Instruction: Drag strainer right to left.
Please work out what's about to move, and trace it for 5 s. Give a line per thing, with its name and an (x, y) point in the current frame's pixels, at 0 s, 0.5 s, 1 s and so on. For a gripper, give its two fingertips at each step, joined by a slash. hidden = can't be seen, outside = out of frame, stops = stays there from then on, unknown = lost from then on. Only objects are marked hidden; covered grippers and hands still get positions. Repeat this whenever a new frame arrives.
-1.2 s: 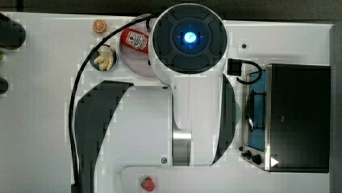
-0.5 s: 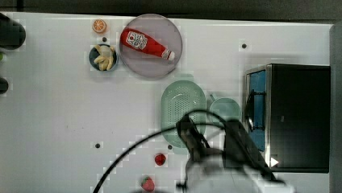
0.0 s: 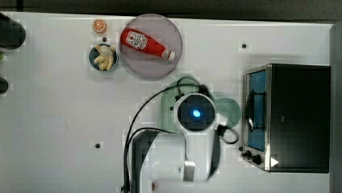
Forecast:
green oval strainer: (183, 114) (183, 114) (183, 114) (175, 114) (164, 116) (145, 115) (122, 115) (102, 113) (87, 112) (78, 111) (74, 109)
gripper: (190, 133)/(181, 108) (177, 133)/(173, 112) (171, 122)/(168, 101) (163, 127)/(159, 106) (148, 128)/(146, 107) (130, 126)/(131, 105) (114, 125)/(116, 104) (87, 120)/(88, 98) (78, 123)/(79, 101) (65, 121)/(68, 100) (62, 117)/(63, 96)

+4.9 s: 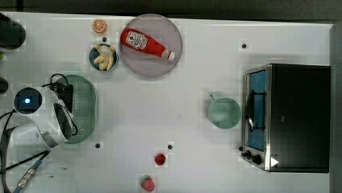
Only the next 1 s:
gripper: (60, 116)/(62, 95) (74, 125)/(71, 103) (137, 91)/(120, 59)

